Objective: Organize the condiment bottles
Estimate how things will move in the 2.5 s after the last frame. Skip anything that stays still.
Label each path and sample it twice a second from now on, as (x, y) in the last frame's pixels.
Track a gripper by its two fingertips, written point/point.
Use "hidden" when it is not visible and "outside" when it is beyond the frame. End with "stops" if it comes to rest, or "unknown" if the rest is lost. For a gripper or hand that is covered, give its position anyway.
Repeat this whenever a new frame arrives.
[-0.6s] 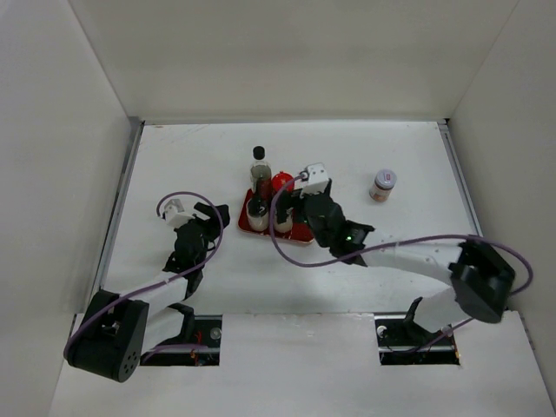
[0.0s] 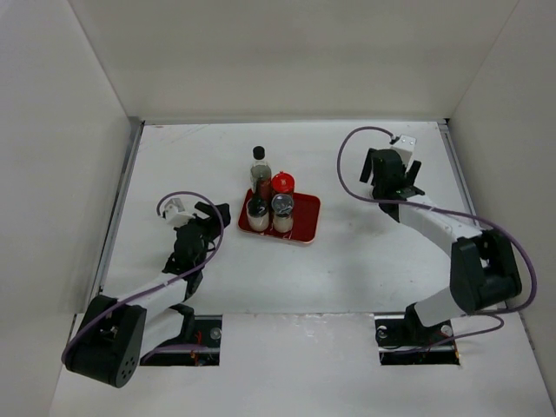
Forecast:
small spice jar with white lid: hidden (380, 185) (367, 186) (312, 195) (307, 202) (307, 202)
robot's right gripper: (373, 170)/(402, 178) (372, 172)/(395, 179) (358, 177)/(377, 182) (303, 188)/(323, 187) (295, 190)/(322, 189) (329, 194)/(356, 200)

